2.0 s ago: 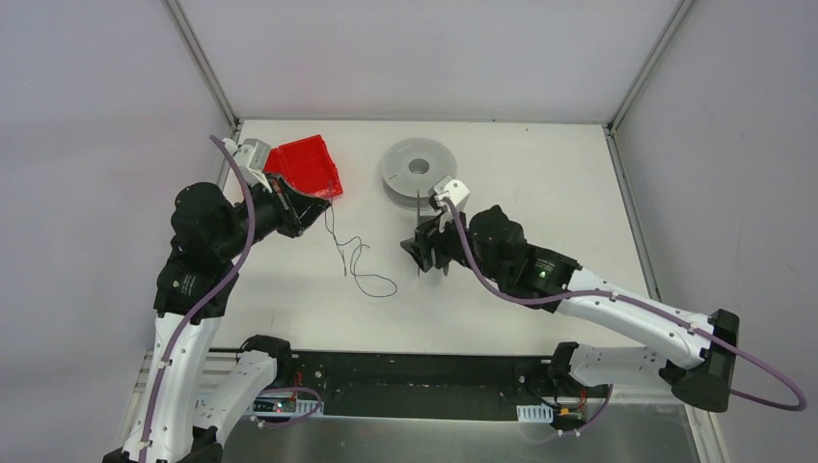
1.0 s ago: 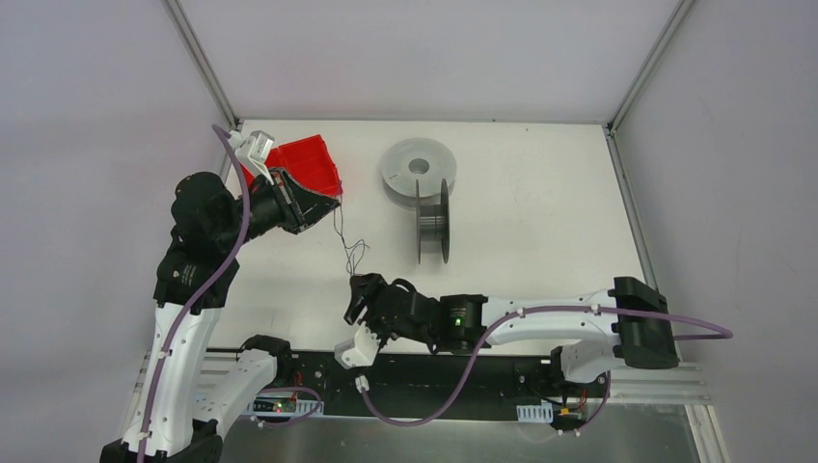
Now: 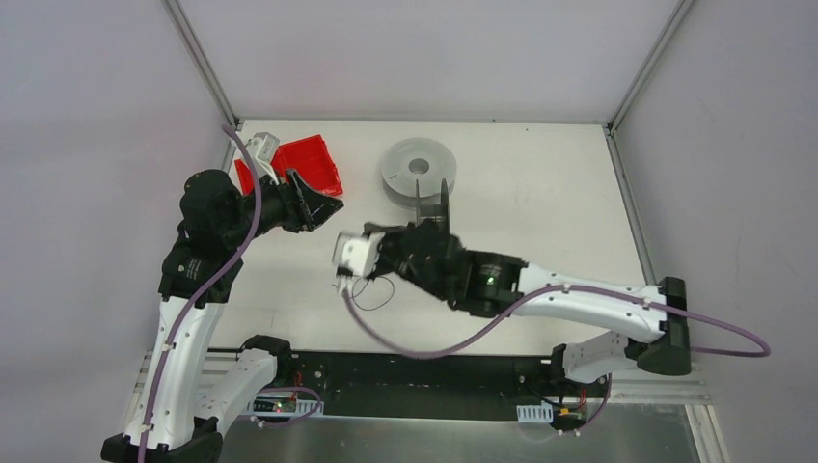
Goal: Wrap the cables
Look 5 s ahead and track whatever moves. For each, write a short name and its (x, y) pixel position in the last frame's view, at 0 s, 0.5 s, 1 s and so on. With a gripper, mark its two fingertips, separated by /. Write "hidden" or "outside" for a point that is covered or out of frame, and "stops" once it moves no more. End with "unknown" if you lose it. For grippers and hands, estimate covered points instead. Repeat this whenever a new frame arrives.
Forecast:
thin dark cable: (368, 272) (369, 269) (367, 273) (367, 274) (367, 274) (367, 274) (373, 269) (380, 264) (395, 266) (406, 266) (404, 269)
robot's left gripper: (328, 197)/(341, 199) (304, 199)/(324, 196) (267, 236)/(284, 223) (254, 245)/(268, 230) (237, 260)/(248, 244) (235, 260)/(247, 244) (236, 260)/(247, 244) (322, 219)/(336, 214) (369, 211)/(379, 217) (395, 235)/(396, 260) (402, 236)/(399, 261)
robot's right gripper: (367, 223)/(367, 223) (389, 225)/(393, 216) (355, 240)/(364, 232) (352, 233)/(365, 230) (344, 245)/(357, 245) (346, 248)/(359, 250) (353, 250)/(353, 250) (359, 202)/(359, 202) (402, 243)/(402, 243) (412, 273)/(412, 273) (405, 279)/(405, 279)

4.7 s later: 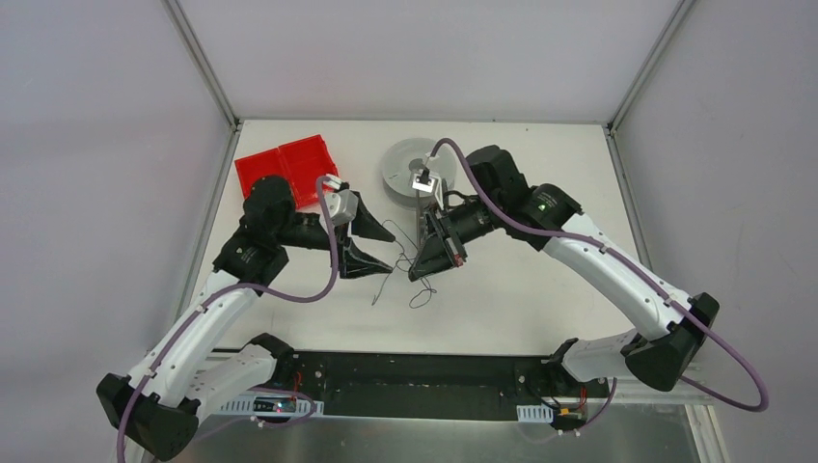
thin dark cable: (405, 267) (403, 270) (398, 269) (400, 264) (403, 260) (483, 252) (572, 244) (553, 213) (513, 241) (506, 245) (497, 251)
dark grey spool: (433, 221) (433, 221) (433, 221) (433, 221) (433, 221) (433, 221) (433, 221) (433, 222) (426, 230) (405, 256) (400, 264)
robot's left gripper: (396, 237)/(394, 265) (403, 242)/(400, 261) (400, 246)/(400, 247) (399, 220)/(399, 221) (399, 213)/(399, 214) (394, 214)/(402, 218) (394, 208)/(408, 211) (406, 209)/(423, 214) (409, 216)/(410, 217) (389, 236)/(389, 237) (384, 240)/(390, 247)
robot's right gripper: (410, 276)/(410, 276) (402, 279)/(402, 279) (408, 271)/(412, 267) (413, 266)/(421, 253) (411, 242)/(412, 241) (469, 219)/(469, 219) (630, 130)/(630, 130) (535, 161)/(535, 161) (503, 224)/(503, 224) (486, 244)/(486, 244) (471, 253)/(471, 253)

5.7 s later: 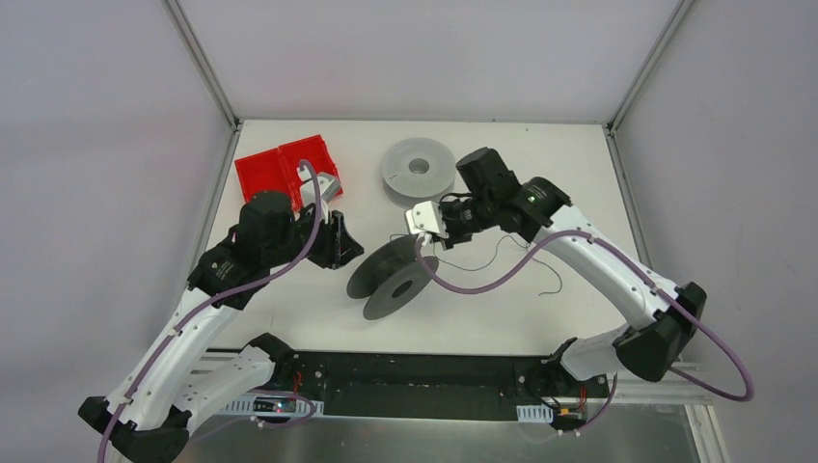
thin dark cable: (483, 260) (488, 262) (486, 262) (486, 262) (486, 262) (486, 262) (479, 262) (457, 261) (441, 260) (438, 257) (434, 251)
dark grey spool: (392, 276) (391, 280) (390, 281) (390, 281) (389, 281) (389, 284) (385, 288) (370, 276) (358, 267) (363, 265) (359, 250)
robot's left gripper: (354, 242)/(363, 247) (355, 258)/(364, 262) (359, 258)/(370, 263) (367, 251)/(378, 258) (370, 255)/(380, 261) (373, 254)/(380, 258) (373, 257)/(374, 258) (358, 254)/(359, 254) (338, 244)/(339, 244) (340, 239)/(341, 239) (333, 227)/(334, 228)
robot's right gripper: (424, 236)/(424, 236) (407, 249)/(407, 249) (399, 251)/(399, 251) (398, 254)/(398, 254) (398, 254)/(398, 254) (398, 255)/(398, 255) (395, 252)/(393, 249) (409, 251)/(407, 236) (419, 245)/(427, 230) (421, 269)/(429, 251) (414, 267)/(422, 251)

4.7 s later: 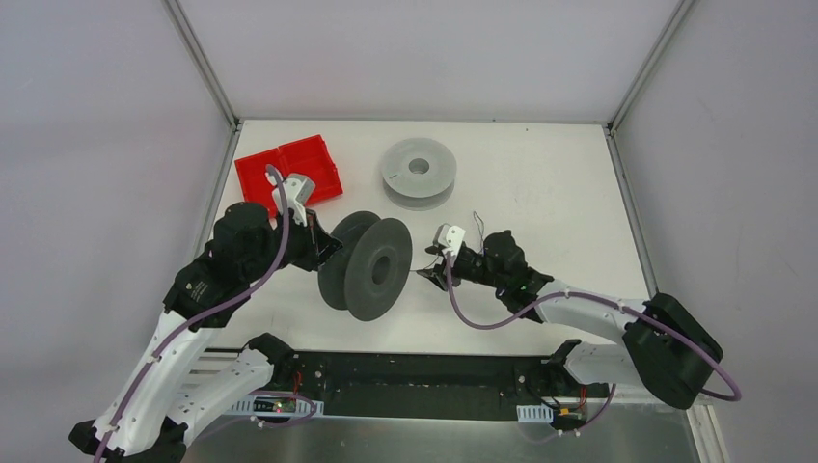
thin dark cable: (437, 256) (434, 236) (432, 192) (447, 204) (423, 242) (421, 246) (419, 246) (420, 249) (421, 253) (414, 255) (407, 259)
dark grey spool: (364, 265) (348, 236) (316, 195) (317, 198) (336, 217) (348, 230) (350, 225) (349, 201) (355, 206) (354, 223) (352, 237)
robot's left gripper: (341, 241)/(342, 241) (327, 217)/(328, 217) (277, 180)/(278, 180) (279, 182)/(280, 182) (304, 194)/(305, 194) (319, 205)/(320, 205) (322, 206)/(323, 206) (319, 179)/(320, 179) (326, 192)/(327, 192) (332, 202)/(333, 202) (331, 213)/(332, 213)
robot's right gripper: (416, 269)/(424, 251) (419, 247)/(425, 239) (482, 192)/(490, 192) (520, 191)/(532, 194) (514, 179)/(530, 180) (417, 252)/(425, 232) (387, 272)/(393, 253) (390, 278)/(390, 278) (384, 262)/(384, 262) (371, 254)/(371, 254) (368, 243)/(368, 243)

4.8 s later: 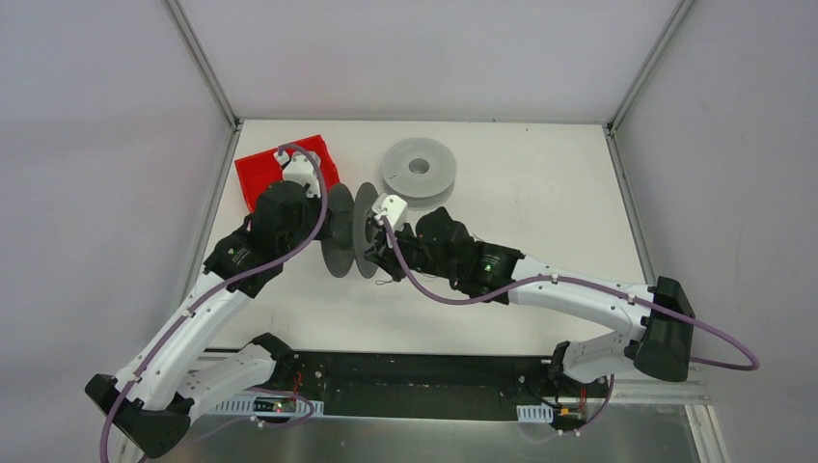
thin dark cable: (406, 258) (407, 260) (408, 261) (409, 264) (407, 266) (414, 264) (410, 266) (407, 266) (391, 266) (398, 264) (394, 269)
dark grey spool: (351, 230) (352, 244) (352, 258) (354, 266) (354, 255) (351, 244) (355, 236) (351, 226) (363, 202) (360, 216) (360, 226)
robot's left gripper: (328, 210)/(329, 210) (332, 223)/(333, 223) (339, 234)/(340, 234) (337, 239)/(338, 239) (335, 229)/(335, 229) (325, 220)/(326, 220) (324, 214)/(325, 214) (321, 209)/(322, 209) (331, 189)/(332, 189) (331, 197)/(332, 197) (335, 209)/(336, 208)
robot's right gripper: (366, 253)/(366, 253) (368, 237)/(368, 236) (379, 220)/(380, 218) (401, 227)/(403, 225) (398, 253)/(401, 248) (404, 283)/(414, 263) (383, 282)/(390, 258) (374, 274)/(374, 273) (373, 277)/(373, 277) (390, 281)/(390, 281) (400, 300)/(400, 300)

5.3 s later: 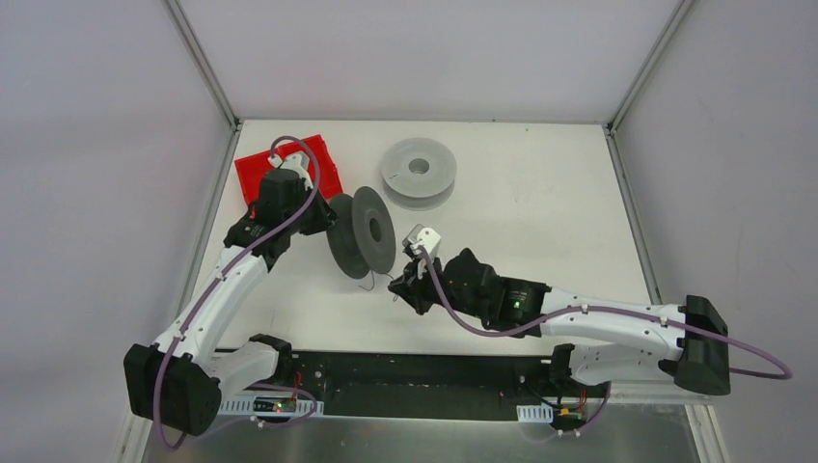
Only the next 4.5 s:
thin dark cable: (390, 274) (386, 271) (382, 268) (381, 267) (386, 270) (385, 275) (394, 281) (403, 287) (411, 293) (414, 297)
dark grey spool: (360, 233) (364, 240) (368, 247) (372, 256) (376, 266) (376, 278) (378, 286) (385, 291) (395, 296) (401, 298)
robot's left gripper: (336, 214)/(337, 214) (341, 221)/(341, 221) (347, 225)/(348, 225) (349, 236)/(350, 236) (353, 244)/(355, 244) (354, 249)/(358, 249) (353, 255)/(359, 256) (358, 268)/(364, 268) (360, 275)/(368, 274) (371, 282)/(377, 278)
robot's right gripper: (389, 286)/(389, 286) (373, 257)/(373, 257) (373, 229)/(373, 229) (356, 218)/(356, 218) (368, 214)/(368, 214) (385, 222)/(385, 222) (396, 233)/(396, 233) (402, 239)/(402, 239) stops

